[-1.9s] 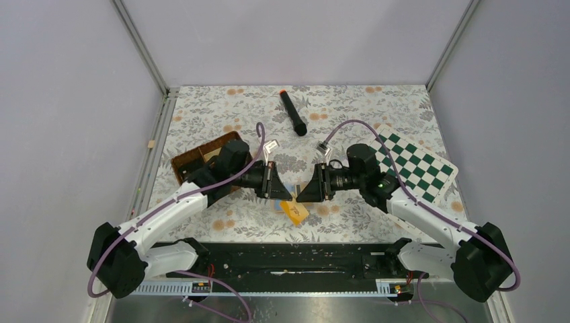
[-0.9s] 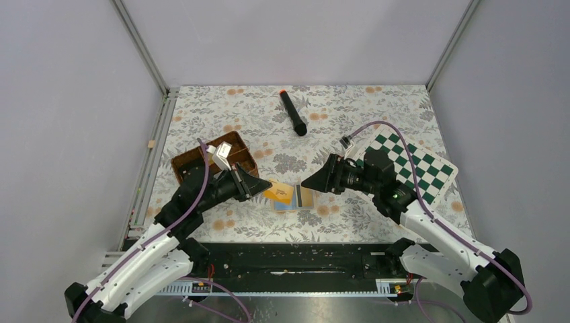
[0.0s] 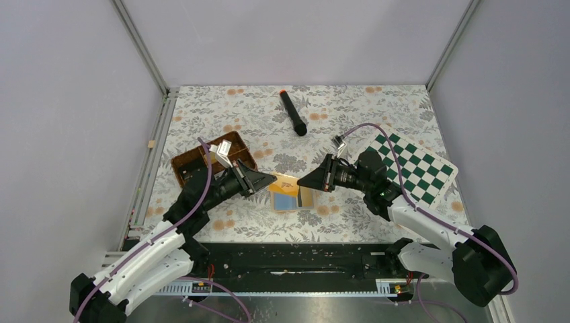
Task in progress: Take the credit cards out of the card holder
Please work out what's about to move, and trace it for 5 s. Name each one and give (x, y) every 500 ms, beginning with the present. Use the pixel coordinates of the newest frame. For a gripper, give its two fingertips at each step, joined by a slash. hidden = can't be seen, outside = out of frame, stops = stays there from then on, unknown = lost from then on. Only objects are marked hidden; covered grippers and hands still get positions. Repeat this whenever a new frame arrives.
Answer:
orange credit card: (284, 185) (282, 185) (283, 185) (284, 181) (283, 178) (253, 151) (215, 142) (213, 145) stops
robot's left gripper: (276, 176)/(276, 176) (272, 181)/(275, 180) (273, 185)/(276, 184) (275, 180)/(275, 180) (275, 177)/(275, 177) (245, 149)/(245, 149) (210, 140)/(210, 140) stops
robot's right gripper: (297, 182)/(298, 182) (297, 181)/(297, 181) (296, 183)/(296, 183) (294, 175)/(296, 176) (294, 171)/(295, 172) (301, 167)/(311, 170) (323, 196)/(339, 200) (327, 188)/(348, 189) (326, 186)/(347, 185) stops

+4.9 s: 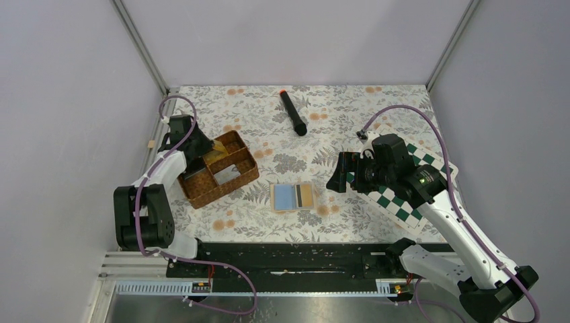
robot's left gripper: (212, 143)/(212, 143) (212, 144)/(212, 144) (211, 145)/(211, 145) (211, 146)/(211, 146) (211, 147)/(212, 146) (208, 150)/(210, 148) (205, 151)/(208, 149) (198, 150)/(202, 147) (210, 146)/(216, 143) (259, 168)/(265, 166) (264, 181)/(269, 179)
robot's right gripper: (328, 185)/(350, 184) (328, 185)/(350, 184) (328, 185)/(350, 184) (327, 185)/(350, 185) (327, 185)/(350, 185) (327, 185)/(349, 185) (327, 185)/(349, 185) (327, 185)/(349, 185) (324, 184)/(346, 186) (318, 179)/(325, 181) (306, 178)/(313, 180)

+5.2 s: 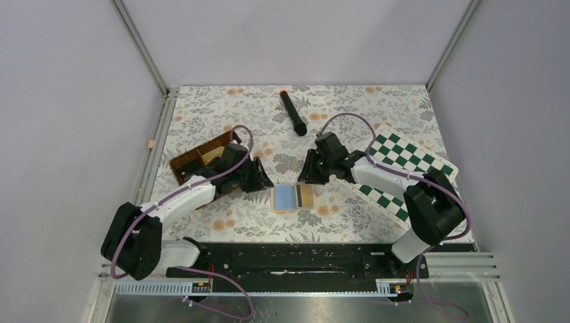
robot's left gripper: (267, 187)/(273, 185) (285, 197)/(291, 196) (289, 199)/(295, 198) (292, 200)/(297, 199) (292, 201)/(297, 200) (292, 203)/(296, 202) (294, 206)/(298, 205) (289, 197)/(293, 196) (284, 199)/(289, 198) (277, 194)/(282, 193) (274, 202)/(278, 201)
robot's right gripper: (299, 179)/(305, 181) (301, 189)/(310, 191) (305, 191)/(315, 192) (308, 192)/(312, 193) (308, 197)/(310, 197) (307, 198)/(312, 199) (304, 195)/(314, 197) (304, 196)/(313, 198) (304, 195)/(307, 196) (301, 194)/(307, 195) (297, 198)/(302, 199)

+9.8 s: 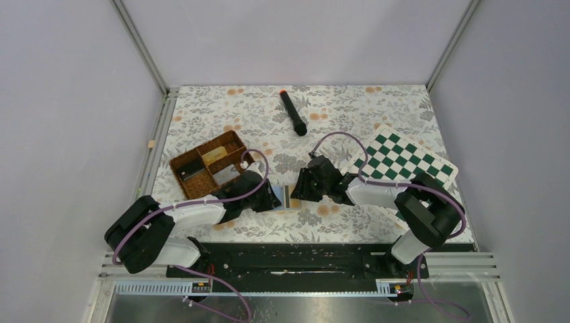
robot's right gripper: (291, 196)/(299, 197) (293, 198)/(300, 199) (288, 199)/(294, 200) (286, 198)/(291, 200) (287, 199)/(288, 200) (285, 199)/(288, 200) (283, 198)/(286, 199) (277, 193)/(282, 196) stops

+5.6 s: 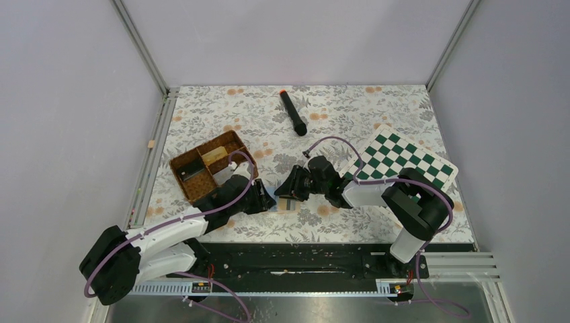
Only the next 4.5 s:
robot's left gripper: (266, 203)/(274, 201) (266, 203)/(274, 201) (266, 203)/(274, 201) (266, 203)/(274, 201) (263, 203)/(271, 202) (250, 203)/(258, 201) (257, 205)/(265, 203) (255, 203)/(263, 201) (247, 201)/(255, 199) (232, 197)/(241, 193)
robot's right gripper: (275, 193)/(279, 195) (278, 194)/(282, 196) (277, 191)/(283, 194) (276, 193)/(283, 195) (284, 197)/(291, 199) (287, 192)/(294, 194) (274, 194)/(280, 196) (288, 201)/(294, 201) (287, 200)/(299, 198) (261, 200)/(279, 194)

